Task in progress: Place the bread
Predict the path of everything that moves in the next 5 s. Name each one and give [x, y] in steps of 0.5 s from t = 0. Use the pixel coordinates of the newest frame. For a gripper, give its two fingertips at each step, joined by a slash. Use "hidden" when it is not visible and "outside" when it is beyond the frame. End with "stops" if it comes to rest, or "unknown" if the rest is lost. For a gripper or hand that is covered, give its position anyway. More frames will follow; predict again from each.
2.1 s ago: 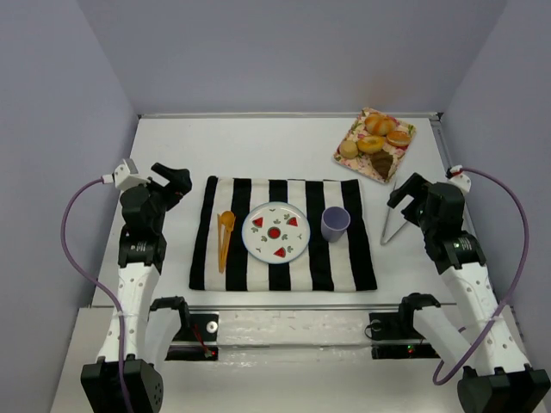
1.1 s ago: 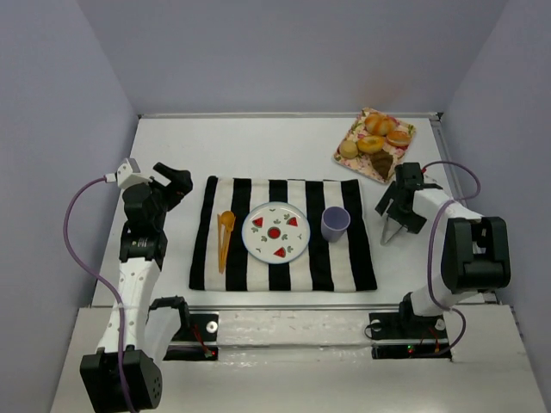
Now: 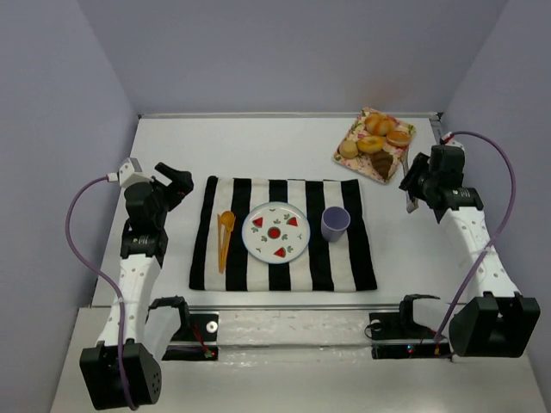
metal tongs: [408, 179] [400, 175] [393, 174] [380, 175] [339, 184] [308, 205] [302, 224] [308, 197] [365, 155] [389, 155] [387, 157]
brown croissant: [381, 163] [382, 162] [382, 162] [372, 162] [318, 164] [275, 188] [268, 222] [266, 233] stops
robot's right gripper: [405, 181]/[417, 187] [388, 172]/[409, 177] [385, 178]/[403, 180] [390, 177]/[399, 179] [381, 156]/[392, 156] [299, 227]/[306, 221] [297, 244]/[310, 232] [299, 206]/[311, 199] [377, 155]/[390, 158] [381, 162]/[392, 167] [381, 167]/[391, 173]

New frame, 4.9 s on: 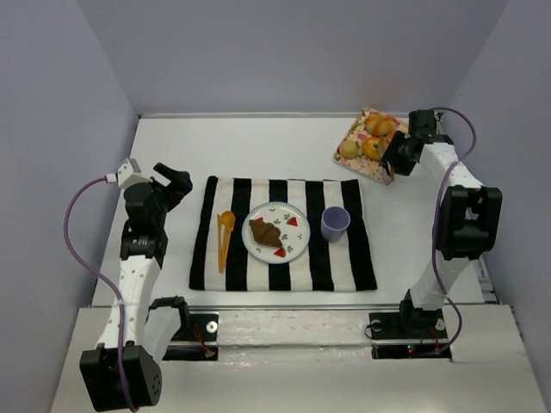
metal tongs: [386, 157] [389, 156] [396, 146] [324, 192] [320, 223] [322, 222] [337, 181] [362, 153] [358, 158] [364, 153] [352, 179]
golden bagel: [375, 148] [373, 146] [370, 122] [277, 180] [280, 216] [286, 221] stops
small pale round bun: [348, 150] [348, 150] [348, 151] [348, 151] [348, 151] [348, 151] [348, 151] [348, 150] [351, 146] [358, 138] [335, 164]
robot's right gripper: [380, 165]/[391, 171] [383, 164]/[390, 169] [392, 150]/[398, 153] [322, 199]/[327, 196] [320, 232]/[327, 229] [321, 232]/[333, 227] [339, 181]/[349, 180] [356, 159]/[369, 160] [354, 164]/[368, 165] [360, 163]/[369, 164] [331, 179]/[340, 176]

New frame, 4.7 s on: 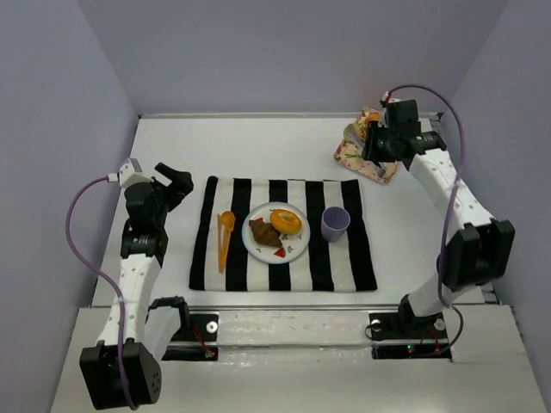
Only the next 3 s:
metal tongs: [364, 149] [343, 200] [322, 251] [324, 241] [345, 207] [387, 193] [391, 220]
small pale round bun: [354, 132] [322, 187] [291, 241] stops
robot's left gripper: [167, 190]/[188, 173] [168, 187]/[189, 171] [189, 186]/[211, 173] [185, 188]/[207, 174] [182, 188]/[204, 173] stops
robot's right gripper: [362, 156]/[372, 156] [309, 220]/[316, 215] [320, 264]/[330, 258] [321, 257]/[334, 250] [335, 203]/[347, 200] [387, 195]/[400, 199] [381, 217]/[408, 227]

